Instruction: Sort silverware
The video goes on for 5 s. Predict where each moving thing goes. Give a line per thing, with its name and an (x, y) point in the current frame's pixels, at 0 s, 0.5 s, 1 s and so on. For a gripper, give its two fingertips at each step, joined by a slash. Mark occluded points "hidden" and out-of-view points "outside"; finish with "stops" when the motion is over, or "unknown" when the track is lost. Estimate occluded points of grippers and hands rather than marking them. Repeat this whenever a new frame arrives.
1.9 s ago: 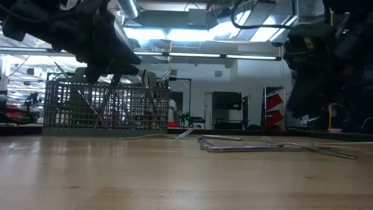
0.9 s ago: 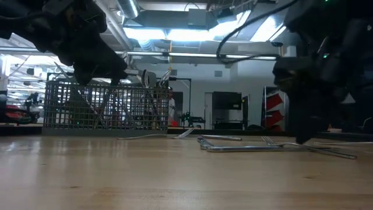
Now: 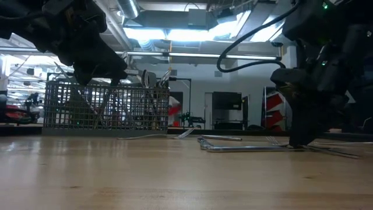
silver fork: (312, 148) (270, 114) (229, 80) (180, 55) (148, 57) (129, 75) (131, 80) (137, 89) (147, 102) stops
robot's left gripper: (126, 75)/(126, 68) (126, 72)/(126, 64) (107, 54)/(105, 44) (97, 47)/(96, 38) (95, 53)/(94, 45) (95, 53)/(93, 46) (94, 55)/(93, 48) (94, 55)/(93, 48) (93, 55)/(92, 48) (64, 52)/(55, 38) (32, 75)/(17, 61)
robot's right gripper: (292, 153)/(295, 154) (290, 152)/(290, 152) (230, 93)/(230, 93) (171, 19)/(171, 19) (126, 22)/(126, 22) (123, 56)/(123, 56) (124, 64)/(124, 64) (129, 71)/(130, 71) (129, 68)/(134, 67) (125, 25)/(131, 26) (115, 37)/(120, 37)

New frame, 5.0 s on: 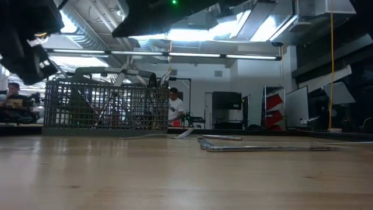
silver fork: (157, 135) (157, 135) (157, 135) (157, 135) (157, 135) (157, 136) (157, 119) (145, 80) (125, 60) (124, 62) (134, 69)
robot's left gripper: (32, 75)/(17, 61) (71, 102)/(65, 95) (130, 104)/(131, 103) (158, 119)/(161, 120) (161, 133)/(165, 135) (159, 139)/(161, 140) (161, 134)/(162, 134) (165, 66)/(165, 66) (132, 54)/(133, 53) (133, 49)/(133, 49) (142, 57)/(143, 57)
robot's right gripper: (115, 37)/(120, 37) (141, 73)/(144, 70) (184, 77)/(185, 74) (239, 64)/(239, 62) (268, 56)/(266, 52) (267, 50)/(265, 46) (269, 48)/(266, 43) (285, 62)/(284, 61) (268, 68)/(264, 71) (268, 37)/(261, 43) (267, 34)/(260, 41)

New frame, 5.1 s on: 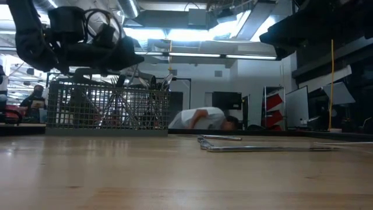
silver fork: (136, 70) (138, 75) (139, 77) (139, 79) (138, 83) (133, 92) (126, 98) (121, 100) stops
robot's left gripper: (143, 60)/(144, 60) (144, 63)/(144, 62) (144, 76)/(145, 76) (144, 78)/(145, 77) (143, 76)/(145, 76) (142, 69)/(146, 69) (135, 37)/(139, 35) (139, 12)/(139, 5) (139, 46)/(137, 39) (135, 50)/(132, 41) (134, 52)/(131, 43)
robot's right gripper: (267, 34)/(260, 41) (267, 36)/(260, 42) (267, 36)/(260, 42) (267, 36)/(260, 42) (235, 54)/(235, 59) (233, 77)/(233, 81) (229, 71)/(230, 75) (253, 82)/(250, 86) (357, 14)/(331, 30) outside outside

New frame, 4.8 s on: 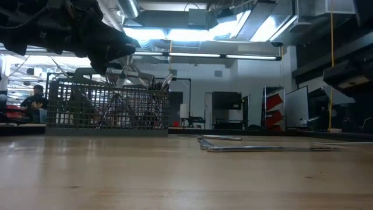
silver spoon: hidden hidden hidden (304, 111) (251, 95) (197, 79) (176, 78) (169, 78) (168, 79) (165, 79) (162, 80)
robot's left gripper: (134, 50)/(131, 41) (133, 56)/(130, 47) (133, 55)/(130, 46) (128, 39)/(124, 29) (112, 31)/(109, 21) (127, 28)/(126, 21) (146, 40)/(147, 36) (168, 37)/(171, 29) (172, 42)/(175, 33) (173, 43)/(175, 34) (172, 46)/(174, 39)
robot's right gripper: outside outside outside (316, 90)/(314, 90) (208, 45)/(207, 44) (185, 58)/(184, 57) (183, 70)/(182, 69) (176, 71)/(174, 70) (174, 71)/(172, 70) (170, 74)/(168, 72) (163, 66)/(161, 65)

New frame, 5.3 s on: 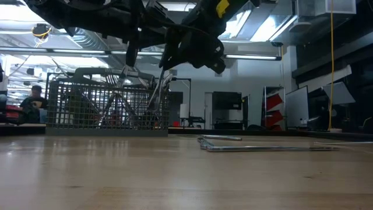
silver spoon: (160, 80) (161, 79) (161, 78) (159, 90) (157, 103) stops
robot's left gripper: (173, 42)/(174, 41) (172, 47)/(172, 47) (167, 35)/(167, 35) (144, 18)/(144, 18) (134, 56)/(134, 56) (129, 68)/(130, 67) (128, 67)/(132, 62) (126, 56)/(129, 51) (126, 58)/(129, 52) (126, 58)/(129, 52) (124, 48)/(127, 41)
robot's right gripper: (164, 67)/(161, 65) (164, 66)/(156, 59) (177, 59)/(171, 50) (205, 72)/(201, 64) (261, 100)/(254, 97) (293, 112)/(282, 112) (336, 107)/(327, 103) outside outside outside outside

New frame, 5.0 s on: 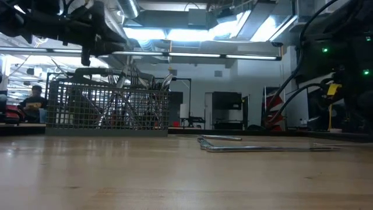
silver spoon: (352, 144) (326, 101) (245, 50) (192, 53) (166, 56) (157, 58) (161, 71) (161, 85) (160, 93) (158, 102) (157, 104)
robot's left gripper: (124, 48)/(127, 41) (117, 28)/(112, 18) (114, 28)/(108, 18) (113, 36)/(108, 27) (112, 42)/(107, 34) (112, 42)/(107, 34) (111, 45)/(106, 37) (112, 45)/(106, 37) (111, 45)/(106, 37) (111, 45)/(106, 37) (110, 33)/(104, 23)
robot's right gripper: outside (315, 102)/(315, 101) (238, 53)/(238, 53) (194, 50)/(193, 50) (170, 44)/(170, 43) (159, 49)/(159, 48) (164, 59)/(163, 59) (163, 72)/(162, 71) (162, 76)/(160, 75) (159, 60)/(158, 57) (169, 44)/(168, 41)

